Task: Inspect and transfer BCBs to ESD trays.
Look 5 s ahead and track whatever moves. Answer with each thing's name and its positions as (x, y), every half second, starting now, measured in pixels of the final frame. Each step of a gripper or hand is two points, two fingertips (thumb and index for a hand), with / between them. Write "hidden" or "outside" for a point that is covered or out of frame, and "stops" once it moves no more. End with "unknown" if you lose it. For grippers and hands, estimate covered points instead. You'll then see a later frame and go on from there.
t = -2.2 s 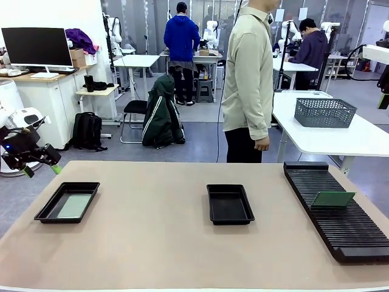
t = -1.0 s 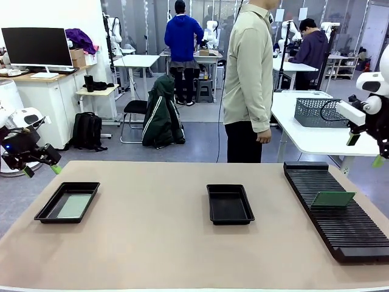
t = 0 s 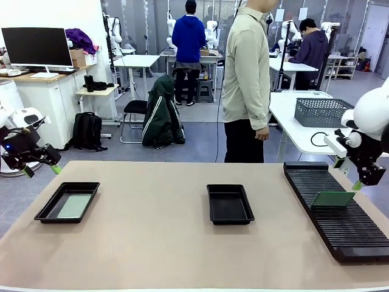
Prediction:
human hand: (268, 137)/(265, 140) (267, 137)/(264, 140) (266, 138)/(263, 141) (265, 138)/(262, 141) (265, 139)/(262, 141) (266, 140)/(263, 142) (268, 142)/(265, 144) (270, 145)/(267, 147) (270, 147)/(267, 150) stops
robot's right gripper: (337, 168)/(355, 189) (334, 177)/(350, 197) (330, 182)/(344, 203) (329, 187)/(342, 206) (329, 189)/(338, 205) (330, 191)/(337, 204) (333, 194)/(338, 203) (335, 196)/(338, 202) (336, 197)/(337, 199) stops

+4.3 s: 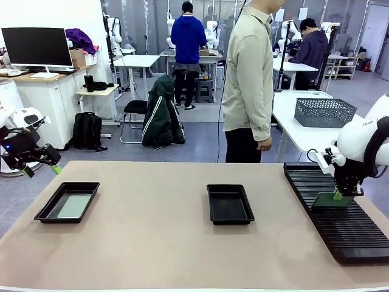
green circuit board: (334, 200) (334, 200) (334, 200) (334, 200) (334, 200) (347, 177) (361, 150) (379, 117) (385, 96) (385, 96) (362, 103)
human hand: (270, 148)/(267, 150) (270, 148)/(267, 150) (269, 148)/(266, 150) (268, 148)/(265, 150) (268, 148)/(265, 150) (268, 147)/(265, 150) (270, 146)/(267, 148) (271, 142)/(268, 145) (267, 139)/(264, 142) stops
robot's right gripper: (337, 198)/(337, 198) (336, 197)/(337, 198) (336, 197)/(337, 197) (336, 197)/(337, 197) (336, 197)/(337, 197) (344, 180)/(344, 181) (366, 144)/(366, 144) (385, 111)/(385, 111) outside outside (386, 90)/(386, 90)

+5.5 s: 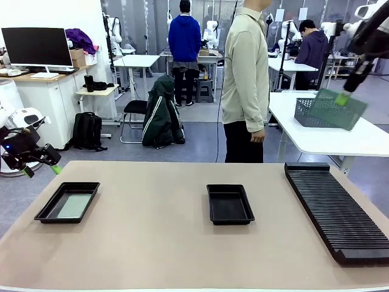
green circuit board: (338, 109) (293, 131) (259, 149) (247, 164) (236, 178) (227, 184) (226, 190) (225, 195) (224, 199) stops
human hand: (264, 140)/(261, 142) (264, 139)/(261, 142) (264, 139)/(261, 142) (266, 141)/(263, 144) (268, 145)/(265, 147) outside outside outside (268, 147)/(265, 149) (267, 145)/(264, 148) (267, 142)/(264, 145)
robot's right gripper: (336, 105)/(336, 105) (292, 127)/(291, 127) (262, 144)/(261, 144) (250, 160)/(249, 160) (240, 174)/(239, 173) (230, 181)/(230, 180) (229, 186)/(229, 186) (228, 191)/(228, 190) (227, 196)/(226, 196) (228, 198)/(227, 198) (229, 199)/(227, 197)

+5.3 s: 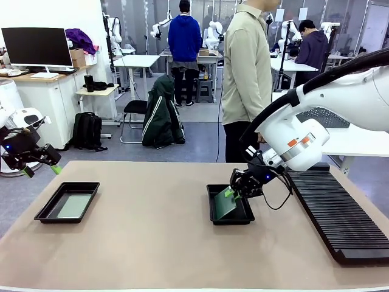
human hand: (267, 141)/(264, 143) (265, 140)/(262, 142) outside outside outside outside outside outside outside (260, 151)/(257, 154) (260, 151)/(257, 153)
robot's left gripper: (58, 173)/(34, 176) (58, 173)/(34, 176) (58, 173)/(34, 176) (58, 173)/(34, 176) (58, 173)/(34, 176) (58, 173)/(34, 176) (58, 173)/(34, 176) (58, 173)/(34, 175) (78, 166)/(55, 170) (115, 164)/(88, 168) (149, 165)/(120, 168)
robot's right gripper: (231, 199)/(225, 195) (237, 199)/(223, 190) (244, 196)/(222, 186) (249, 191)/(226, 182) (253, 188)/(228, 180) (253, 189)/(228, 181) (253, 189)/(228, 181) (253, 189)/(229, 181) (271, 187)/(247, 176) (291, 189)/(270, 177) (302, 193)/(284, 180)

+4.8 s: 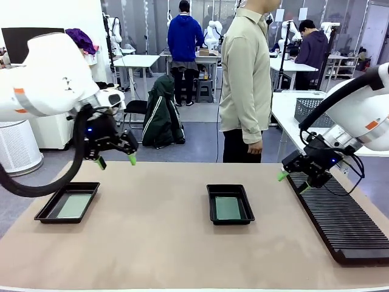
human hand: (261, 151)/(258, 154) (259, 150)/(256, 153) (257, 147)/(254, 150) (257, 143)/(254, 145) (261, 143)/(258, 145) (263, 143)/(260, 146) (264, 145)/(260, 147) (264, 147)/(261, 150) (267, 150)/(264, 153) (266, 153)/(261, 159) (264, 148)/(261, 154)
robot's left gripper: (135, 164)/(108, 167) (167, 168)/(138, 170) (188, 173)/(159, 174) (206, 177)/(178, 178) (217, 185)/(191, 186) (220, 194)/(194, 194) (221, 199)/(196, 199) (219, 201)/(198, 201) (216, 202)/(202, 202) (211, 202)/(204, 202) (208, 202)/(207, 202)
robot's right gripper: (299, 192)/(280, 179) (307, 195)/(290, 182) (314, 196)/(299, 180) stops

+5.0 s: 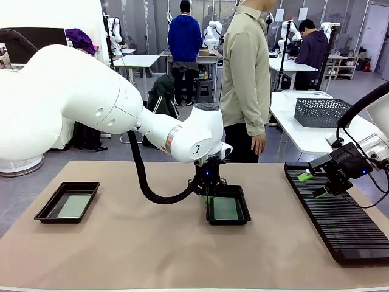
green circuit board: (226, 209) (224, 209) (223, 207) (221, 206) (208, 204) (194, 203) (175, 201) (146, 202) (130, 202) (125, 203) (126, 205)
black plastic tray: (227, 204) (226, 204) (225, 203) (224, 203) (208, 200) (192, 198) (172, 197) (142, 197) (125, 197) (120, 199) (121, 200)
human hand: (264, 148)/(261, 154) (264, 145)/(261, 149) (263, 142)/(260, 147) (263, 140)/(258, 145) stops
robot's left gripper: (208, 202)/(207, 202) (208, 201)/(207, 201) (208, 202)/(208, 202) (206, 198)/(205, 198) (193, 194)/(192, 194) (176, 190)/(175, 191) (156, 189)/(155, 190) (127, 191)/(127, 191) (108, 191)/(107, 191) (104, 193)/(103, 193) (106, 195)/(105, 195)

